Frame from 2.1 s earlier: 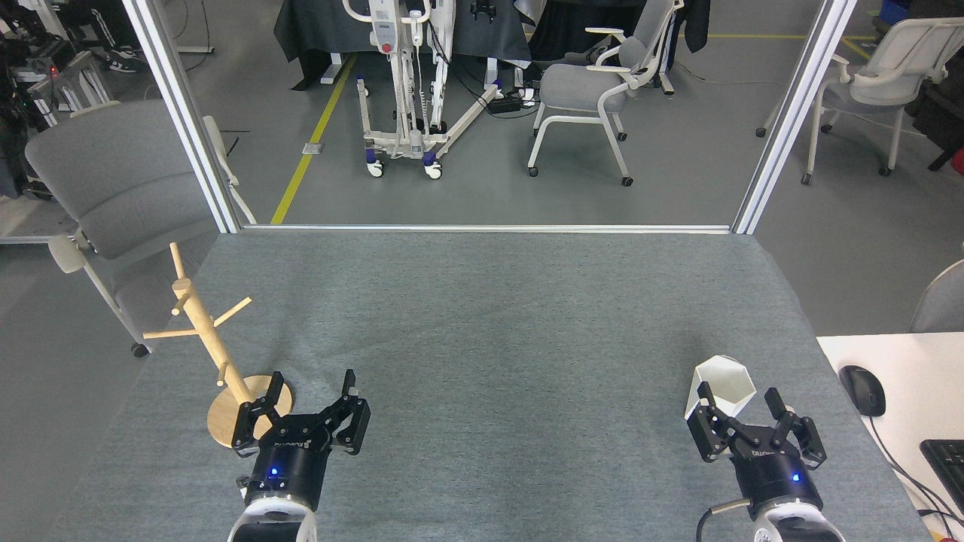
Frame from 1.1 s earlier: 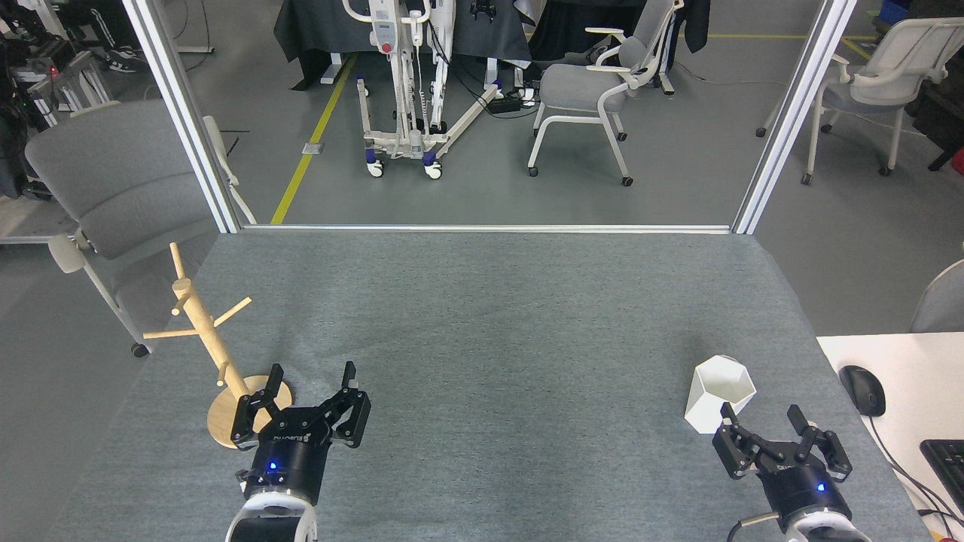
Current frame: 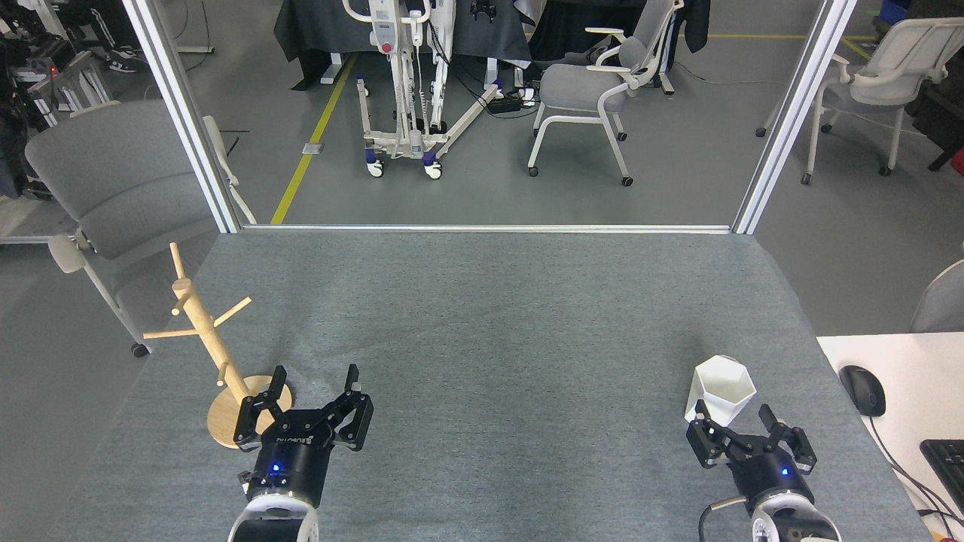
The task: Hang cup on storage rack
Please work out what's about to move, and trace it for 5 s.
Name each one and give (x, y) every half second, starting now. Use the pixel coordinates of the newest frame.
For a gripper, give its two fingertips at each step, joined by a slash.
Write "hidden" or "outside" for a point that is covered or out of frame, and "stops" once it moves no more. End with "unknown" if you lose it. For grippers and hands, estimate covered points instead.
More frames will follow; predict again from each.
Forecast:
white hexagonal cup: (720, 394) (720, 394) (720, 394) (720, 393) (717, 371) (699, 299) (627, 293) (578, 313) (541, 337) (529, 349) (512, 357)
robot's left gripper: (288, 366)/(354, 365) (300, 368)/(365, 368) (307, 377)/(372, 379) (308, 380)/(372, 381) (309, 378)/(374, 380) (417, 385)/(479, 416) (529, 368)/(581, 416) (528, 345)/(580, 387) (507, 330)/(560, 366) (532, 357)/(532, 357) (517, 364)/(517, 364)
robot's right gripper: (763, 409)/(703, 406) (759, 395)/(702, 391) (752, 383)/(696, 378) (739, 380)/(699, 377) (730, 356)/(709, 356) (713, 279)/(701, 279) (630, 276)/(622, 276) (581, 302)/(574, 300) (542, 328)/(535, 327) (546, 345)/(515, 340) (564, 354)/(498, 344)

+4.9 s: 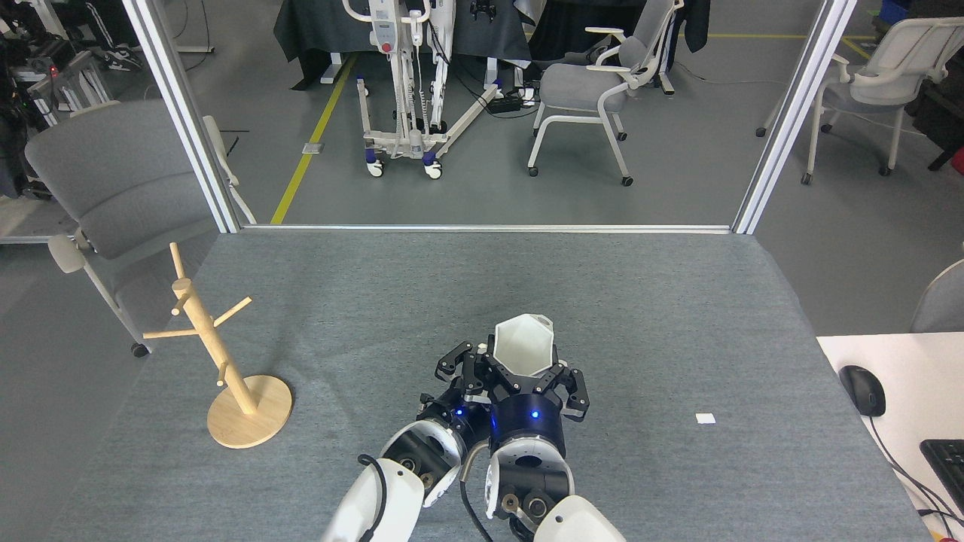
white hexagonal cup: (523, 352) (475, 376) (369, 449) (167, 448) (77, 388) (118, 363) (162, 358) (186, 366) (182, 366) stops
robot's left gripper: (522, 359)/(522, 359) (492, 375)/(492, 375) (390, 443)/(390, 443) (158, 448)/(158, 448) (67, 380)/(67, 380) (133, 357)/(133, 357) (164, 347)/(164, 347) (175, 363)/(207, 370) (147, 385)/(217, 396) (179, 427)/(243, 438) (379, 365)/(435, 383)
robot's right gripper: (563, 355)/(498, 345) (553, 347)/(486, 341) (600, 286)/(530, 276) (709, 348)/(647, 351) (722, 377)/(661, 380) (722, 372)/(661, 376) (719, 371)/(658, 374) (718, 373)/(657, 376) (718, 376)/(658, 379) (720, 376)/(660, 378) (720, 363)/(659, 365)

